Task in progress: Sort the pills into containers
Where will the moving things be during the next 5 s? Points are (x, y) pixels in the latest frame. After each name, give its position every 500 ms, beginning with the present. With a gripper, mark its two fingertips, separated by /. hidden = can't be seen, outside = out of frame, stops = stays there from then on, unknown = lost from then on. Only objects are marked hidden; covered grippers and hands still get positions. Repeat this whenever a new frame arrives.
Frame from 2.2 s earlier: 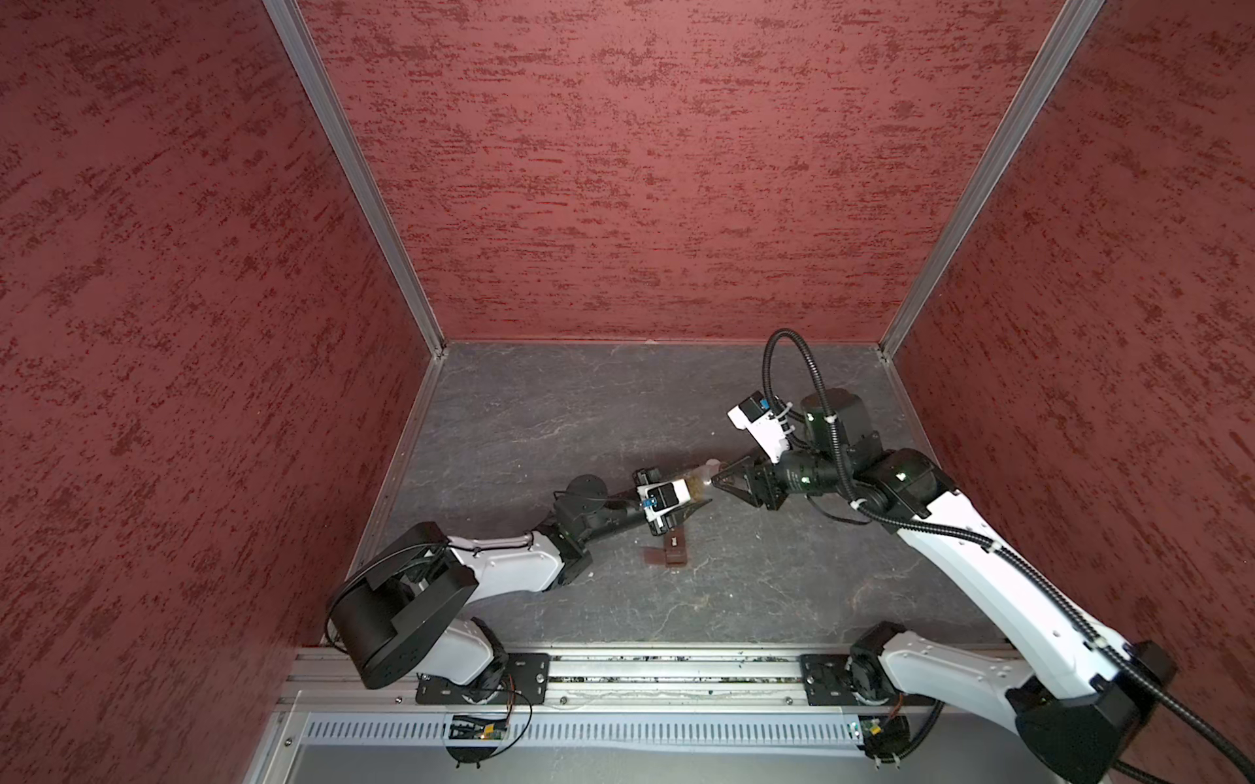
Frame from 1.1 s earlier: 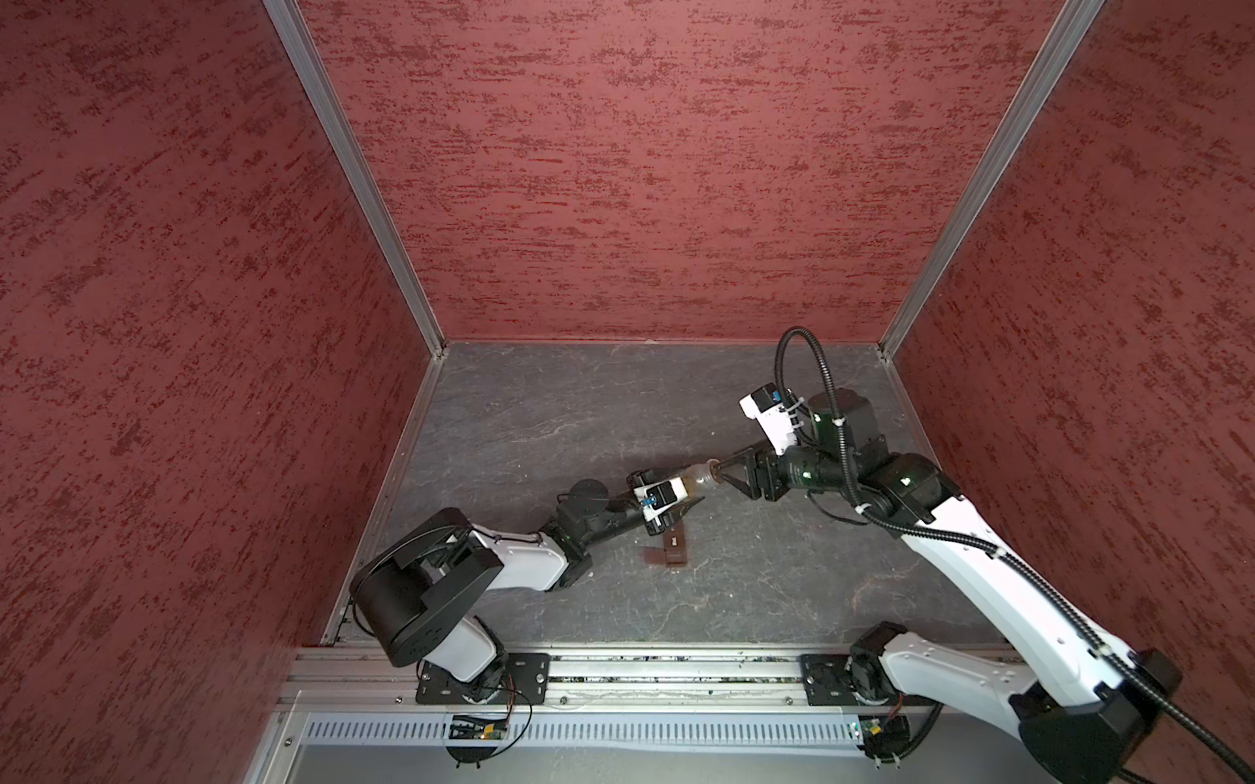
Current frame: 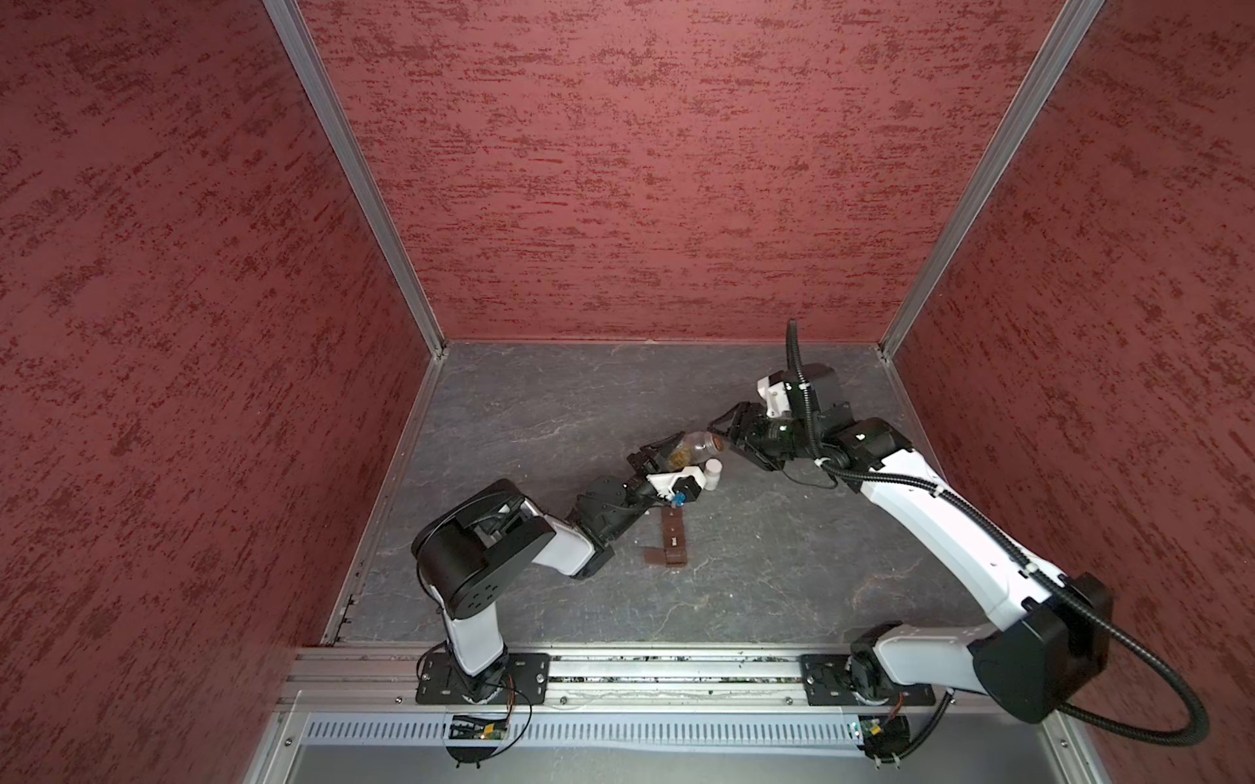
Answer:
clear pill bottle with yellow pills: (692, 451) (688, 453) (688, 453) (687, 467) (682, 491) (655, 502) (630, 509) (629, 515) (640, 517) (655, 520) (661, 523)
orange bottle cap: (716, 441) (712, 441) (712, 441) (717, 456) (731, 468) (739, 455) hidden hidden (757, 488) stops
robot's left gripper: (684, 434)/(698, 455) (685, 435)/(698, 456) (685, 435)/(698, 456) (681, 451)/(695, 474) (688, 484)/(699, 511) (652, 484)/(668, 510) (621, 497)/(640, 520) (622, 502)/(640, 526) (630, 507)/(648, 531) (637, 510)/(652, 536) (647, 518)/(658, 546)
robot's right gripper: (711, 426)/(731, 444) (707, 433)/(722, 447) (707, 436)/(719, 447) (706, 455)/(718, 458) (721, 481)/(730, 470) (751, 453)/(767, 454) (763, 507)/(780, 513) (753, 492)/(770, 496) (749, 477)/(780, 484) (748, 474)/(766, 480) (733, 492)/(745, 496)

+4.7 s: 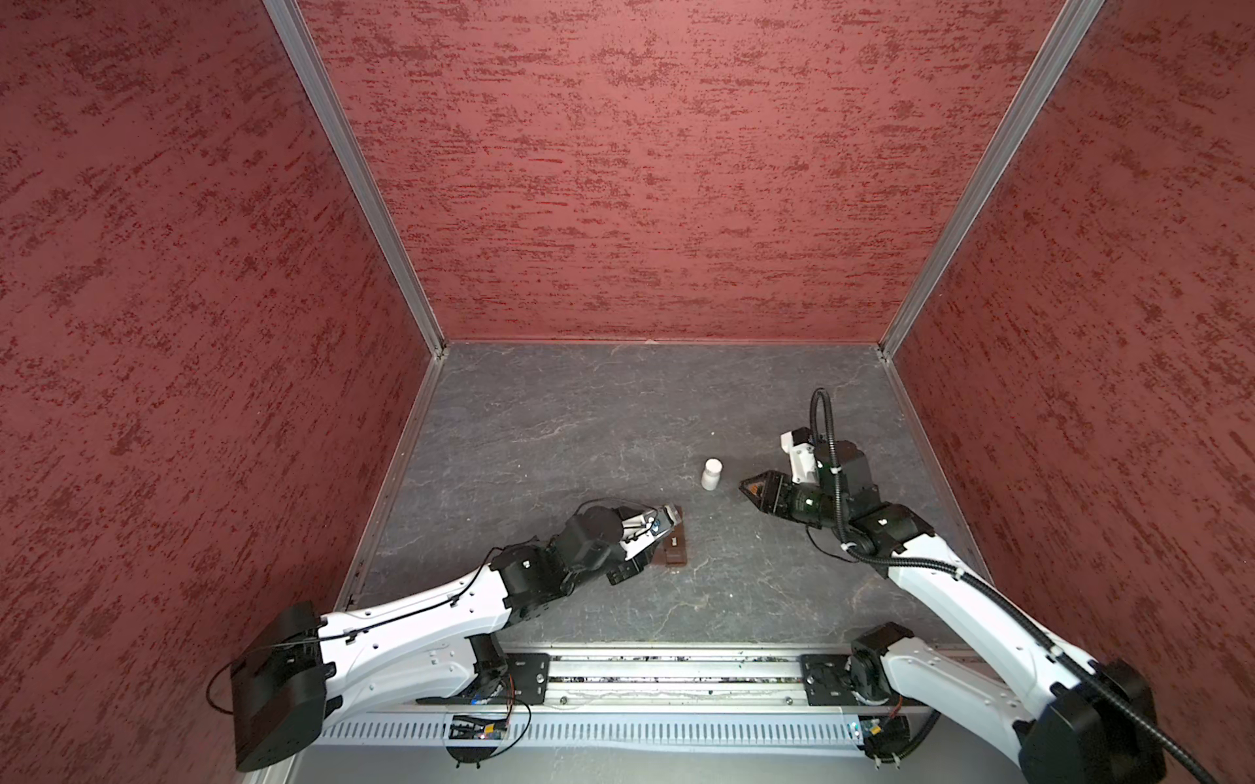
robot's left gripper: (643, 514)/(656, 540) (646, 521)/(656, 548) (646, 539)/(654, 566) stops
robot's right gripper: (741, 485)/(756, 490) (721, 496)/(733, 499) (709, 506)/(720, 507) (710, 508)/(720, 509) (715, 514)/(725, 515) (717, 514)/(727, 515) (711, 541)/(714, 541) (702, 570)/(703, 569) stops

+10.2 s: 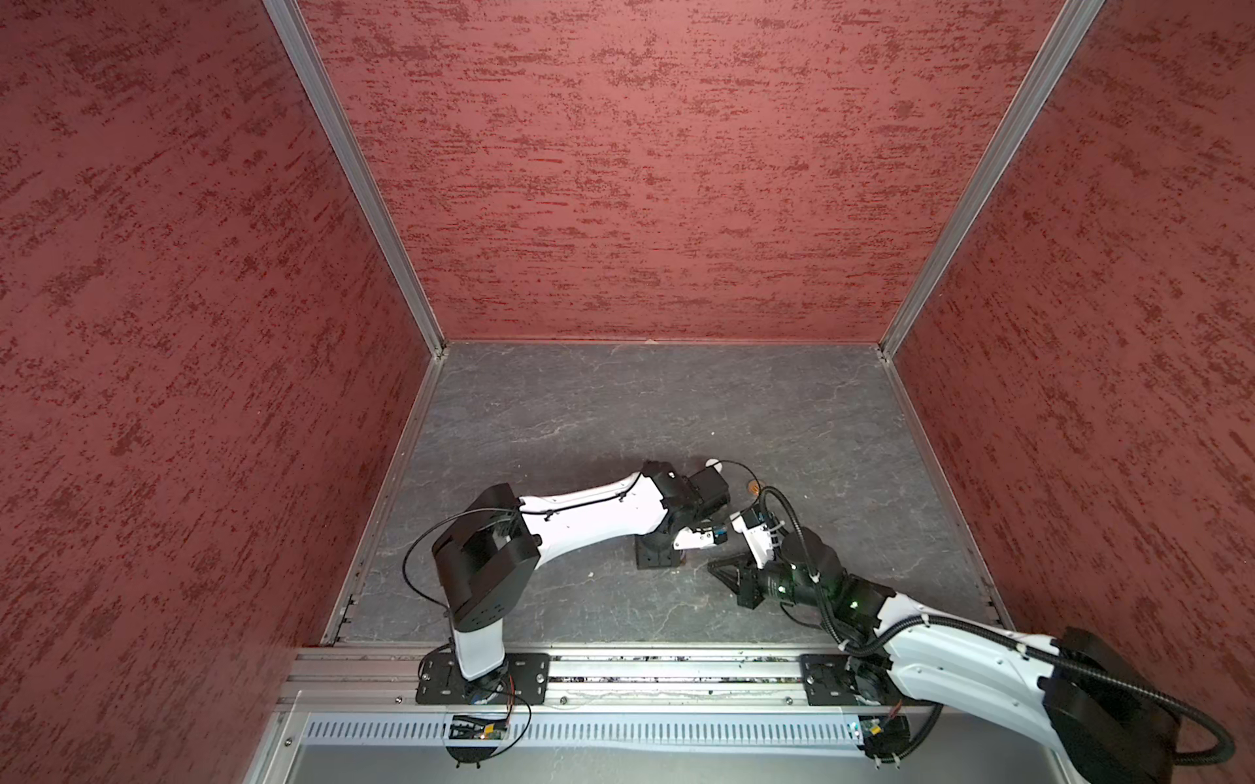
clear pill bottle with yellow pills: hidden hidden hidden (675, 537) (670, 530) (664, 499) (671, 489) (675, 493) stops
robot's left gripper: (649, 536)/(651, 563) (647, 537)/(648, 565) (649, 536)/(650, 564) (645, 535)/(648, 563) (642, 528)/(647, 556) (651, 492)/(666, 517) (666, 477)/(683, 501) (672, 482)/(688, 507) stops
robot's right gripper: (708, 569)/(708, 568) (708, 569)/(708, 568) (708, 569)/(708, 569) (710, 569)/(711, 568) (707, 544)/(710, 543) (716, 489)/(727, 489) (750, 450)/(771, 456) (757, 469)/(781, 476) (750, 468)/(778, 476) (748, 482)/(774, 489) (749, 487)/(772, 493)

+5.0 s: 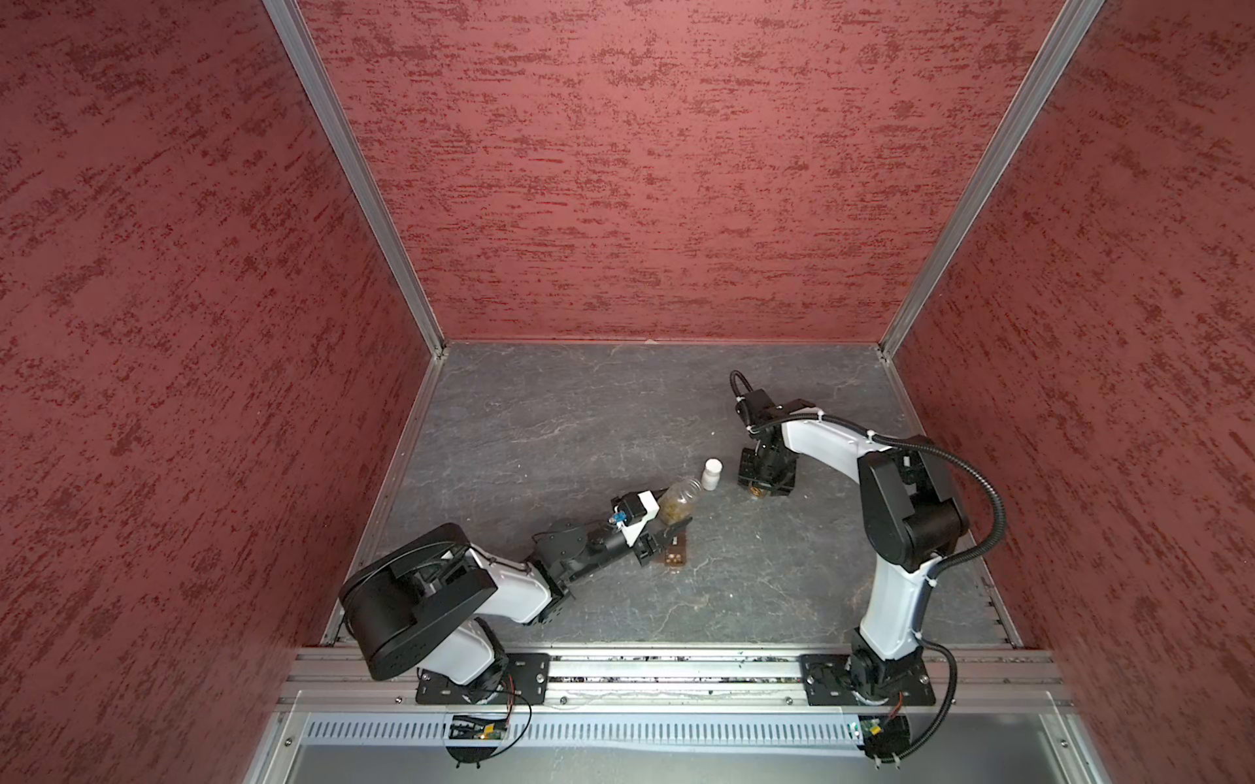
clear pill bottle with yellow pills: (678, 500) (678, 500) (696, 502) (743, 465) (749, 466) stops
orange bottle cap: (757, 488) (757, 488) (765, 470) (796, 445) (775, 455) (767, 458) stops
robot's left gripper: (674, 491)/(690, 517) (675, 491)/(690, 517) (694, 491)/(708, 517) (741, 453)/(753, 480) stops
robot's right gripper: (748, 487)/(772, 493) (751, 489)/(770, 493) (762, 466)/(781, 471) (792, 442)/(812, 447) (771, 452)/(790, 457) (763, 457)/(782, 462) stops

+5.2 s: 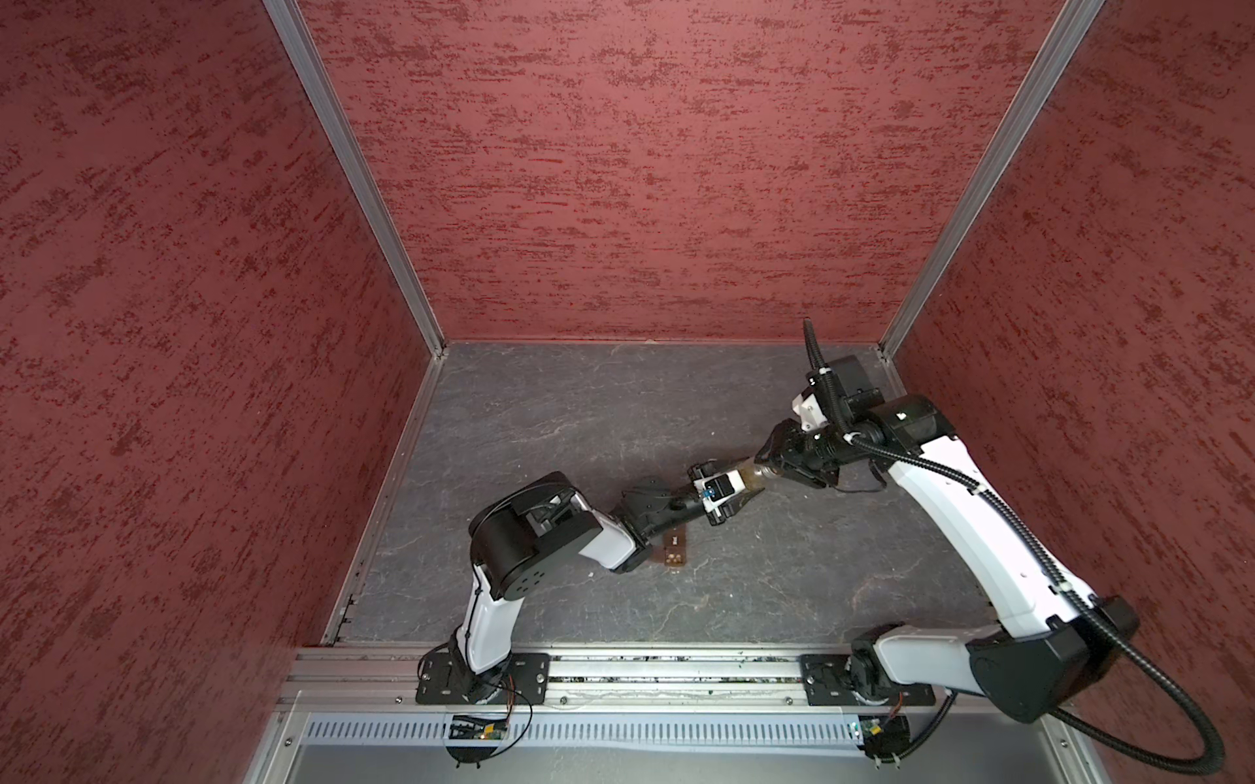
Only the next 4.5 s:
clear pill bottle with yellow pills: (751, 476) (739, 469) (726, 469) (722, 471) (721, 468) (715, 465) stops
orange bottle cap: (769, 466) (757, 458) (743, 457) (739, 459) (737, 457) hidden (735, 447) (735, 448) (735, 449) hidden
robot's left gripper: (749, 459)/(761, 485) (738, 451)/(751, 476) (718, 457)/(731, 482) (717, 459)/(730, 485) (721, 450)/(734, 476) (718, 444)/(731, 468) stops
robot's right gripper: (757, 460)/(780, 472) (756, 451)/(790, 467) (746, 436)/(779, 445) (723, 437)/(755, 444) (713, 447)/(742, 451) (710, 464)/(742, 466) (722, 430)/(759, 433) (711, 434)/(743, 436) (713, 437)/(743, 437) (713, 456)/(743, 455)

